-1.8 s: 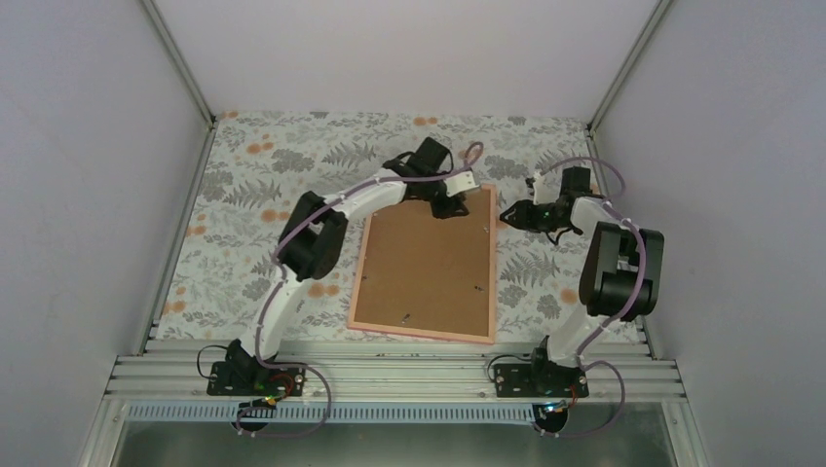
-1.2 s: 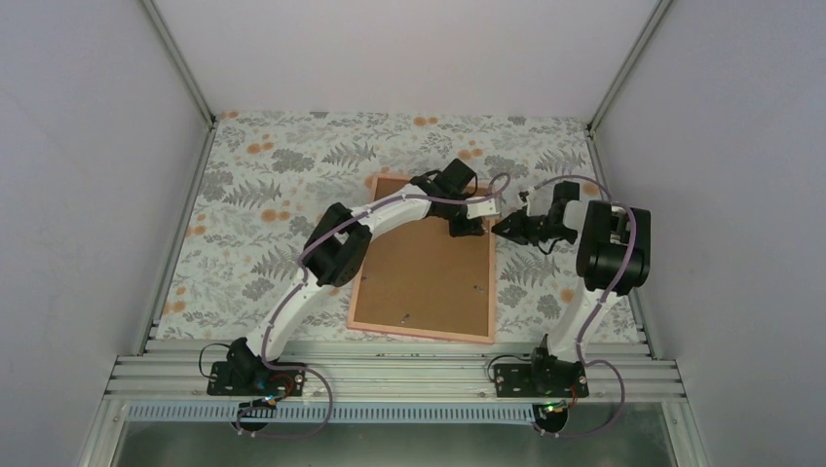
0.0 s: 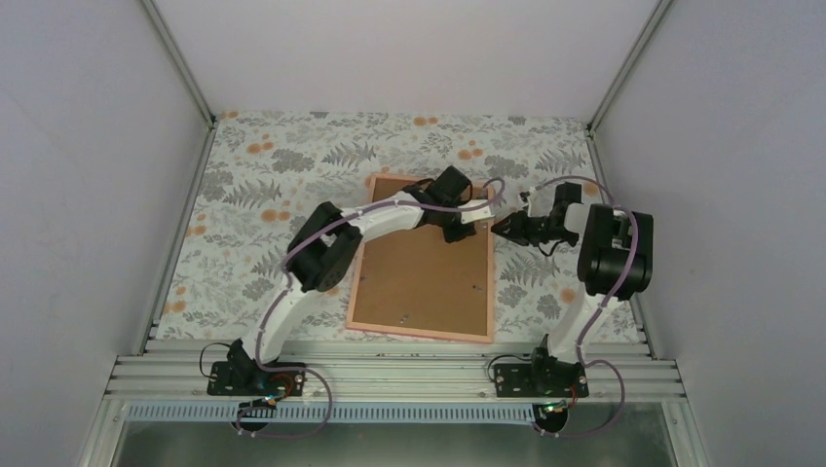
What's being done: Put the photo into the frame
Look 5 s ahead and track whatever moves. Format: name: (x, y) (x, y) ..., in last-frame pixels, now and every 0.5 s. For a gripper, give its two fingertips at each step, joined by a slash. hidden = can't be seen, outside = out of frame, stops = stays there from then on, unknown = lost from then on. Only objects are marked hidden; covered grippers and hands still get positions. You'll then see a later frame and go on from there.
robot's left gripper: (473, 226)/(475, 234) (467, 279)/(465, 292) (473, 280)/(473, 289) (480, 264)/(480, 269) (473, 284)/(473, 289) (483, 290)/(482, 296) (469, 286)/(468, 294) (478, 283)/(478, 291) (483, 285)/(482, 290) (464, 269)/(462, 287) (400, 299)/(396, 319)
robot's right gripper: (492, 229)/(497, 232) (493, 234)/(503, 240) (489, 244)/(496, 250) (489, 246)/(492, 248) (489, 245)/(489, 246) (489, 245)/(490, 246) (489, 245)/(490, 246) (489, 245)/(490, 246) (490, 245)/(491, 246) (490, 243)/(493, 245) (474, 226)/(478, 226)

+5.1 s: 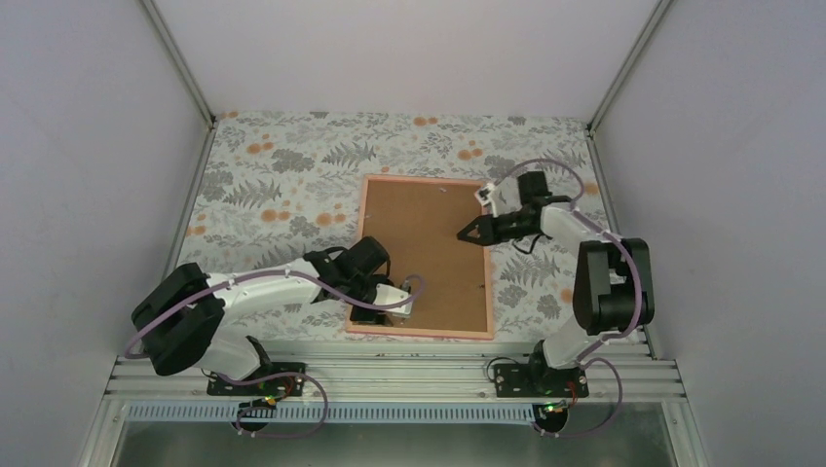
robot's left gripper: (395, 303)/(391, 324) (400, 310)/(395, 331) (407, 316)/(400, 336) (411, 323)/(405, 337) (410, 327)/(406, 335) (409, 271)/(405, 302) (415, 185)/(427, 219) (429, 165)/(439, 187) (432, 176)/(440, 195) (436, 176)/(443, 193) (441, 176)/(444, 184)
robot's right gripper: (459, 236)/(462, 235) (437, 258)/(440, 258) (439, 261)/(441, 261) (441, 260)/(443, 260) (441, 260)/(443, 260) (441, 243)/(445, 242) (470, 200)/(477, 198) (481, 210)/(490, 209) stops

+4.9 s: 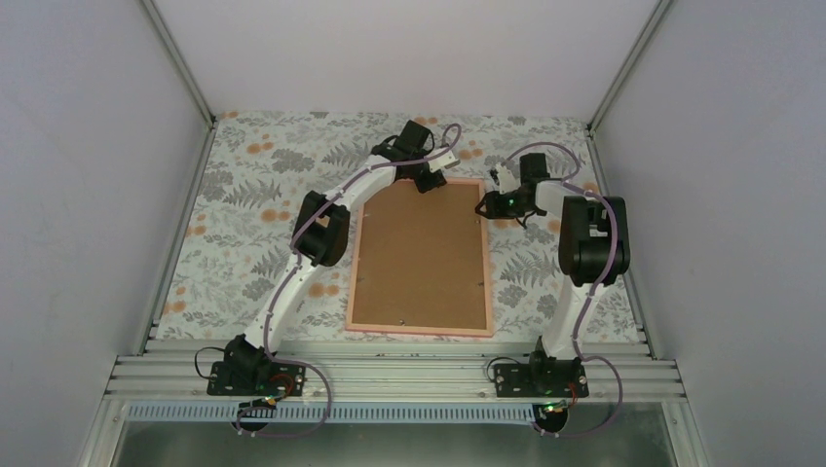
pink picture frame with cat photo: (421, 253) (419, 253) (419, 253) (419, 253) (419, 253) (419, 252) (421, 247) (428, 232) (428, 224) stops
robot's left gripper: (441, 176)/(444, 184) (439, 173)/(445, 183) (433, 144)/(448, 173) (413, 178)/(423, 216) (436, 284)/(430, 326) (439, 320)/(434, 339) (435, 317)/(434, 324) (432, 301)/(431, 307) (435, 291)/(434, 296) stops
robot's right gripper: (476, 211)/(485, 211) (476, 210)/(484, 211) (470, 208)/(486, 209) (490, 176)/(521, 168) (495, 198)/(525, 191) (493, 210)/(520, 212) (493, 213)/(517, 220) (488, 227)/(508, 242) (488, 226)/(492, 245) (476, 226)/(476, 240) (477, 226)/(477, 230)

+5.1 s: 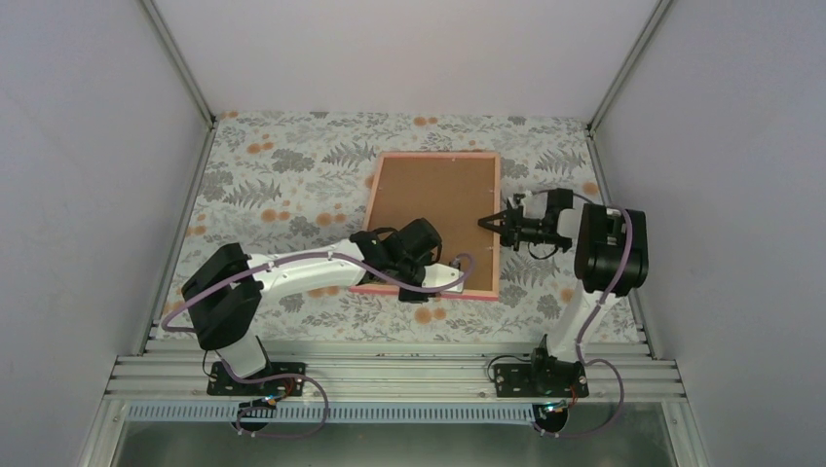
pink picture frame with cat photo: (434, 222) (445, 194) (469, 132) (442, 157) (414, 184) (409, 211) (409, 230) stops
robot's left gripper: (440, 282)/(438, 294) (437, 172)/(445, 220) (342, 104)/(374, 138) (284, 95)/(326, 116) (234, 105)/(279, 114) (235, 113)/(279, 121) (241, 123)/(284, 131) (248, 131)/(289, 140) (289, 136)/(323, 153) (329, 147)/(356, 165) (339, 136)/(365, 154)
robot's right gripper: (479, 223)/(479, 227) (488, 193)/(490, 196) (509, 151)/(513, 150) (487, 142)/(494, 137) (436, 185)/(440, 177) (411, 233)/(412, 225) (415, 280)/(416, 251) (396, 298)/(392, 256) (424, 301)/(418, 261) (458, 348)/(448, 315) (464, 340)/(461, 309)

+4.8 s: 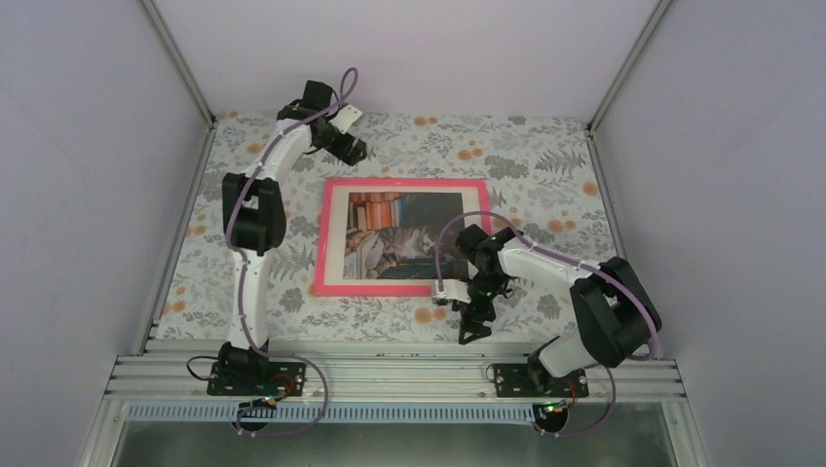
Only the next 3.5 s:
robot's left gripper: (339, 139)/(365, 157) (339, 151)/(363, 170) (320, 172)/(341, 196) (306, 210)/(326, 236) (309, 214)/(330, 238) (313, 212)/(334, 236) (309, 196)/(332, 217) (251, 86)/(287, 106)
robot's right gripper: (461, 342)/(457, 310) (467, 334)/(467, 304) (467, 297)/(476, 275) (450, 245)/(467, 231) (447, 227)/(466, 216) (449, 223)/(468, 213) (457, 211)/(477, 202) (502, 156)/(526, 147)

